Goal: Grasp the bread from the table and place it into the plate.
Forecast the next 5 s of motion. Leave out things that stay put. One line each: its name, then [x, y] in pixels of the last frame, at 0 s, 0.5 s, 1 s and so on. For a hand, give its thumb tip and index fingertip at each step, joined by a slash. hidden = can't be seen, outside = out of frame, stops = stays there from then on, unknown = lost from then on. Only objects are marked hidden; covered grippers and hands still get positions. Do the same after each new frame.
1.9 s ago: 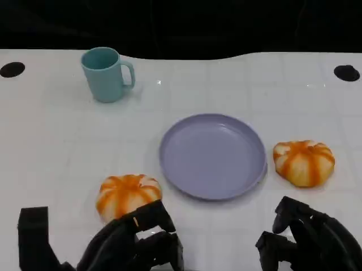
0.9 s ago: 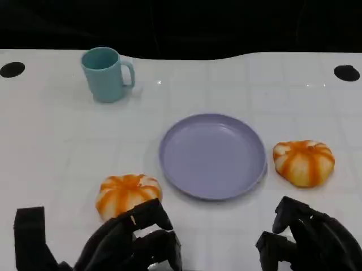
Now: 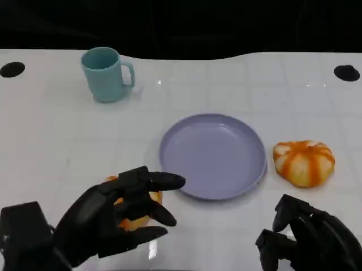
left black robot hand: [166, 231]/[183, 181] [159, 244]/[176, 177] [153, 257]/[169, 173] [143, 253]/[161, 167] [139, 248]/[155, 165] [137, 243]/[150, 165] [135, 241]/[147, 165] [135, 237]/[147, 160] [135, 233]/[145, 156] [134, 235]/[145, 161] [132, 238]/[144, 169]

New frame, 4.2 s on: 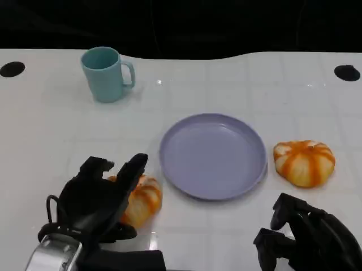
orange striped bread roll: [130, 202] [130, 202] [130, 202] [130, 201] [132, 200] [131, 198] [129, 192] [128, 185] [121, 181] [111, 178] [134, 152]
left black robot hand: [135, 233]/[145, 156] [133, 236]/[144, 165] [131, 238]/[143, 169] [131, 236]/[144, 169] [134, 233]/[147, 170] [134, 230]/[149, 174] [134, 220]/[147, 173] [135, 208]/[146, 170] [130, 202]/[137, 168] [123, 202]/[124, 167] [143, 176]/[145, 140]

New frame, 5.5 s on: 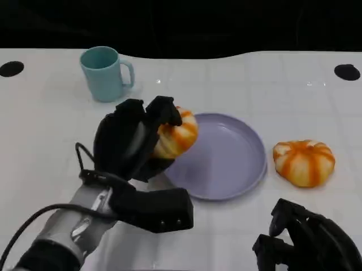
orange striped bread roll: [168, 133] [191, 142] [196, 163] stops
left black robot hand: [172, 160]/[179, 123] [191, 169]/[203, 133] [184, 176]/[213, 140] [175, 168]/[212, 123] [180, 179]/[200, 147] [185, 191]/[188, 171] [182, 232]/[175, 204] [176, 260]/[168, 223] [173, 266]/[164, 230] [172, 270]/[162, 234] [172, 270]/[163, 236]

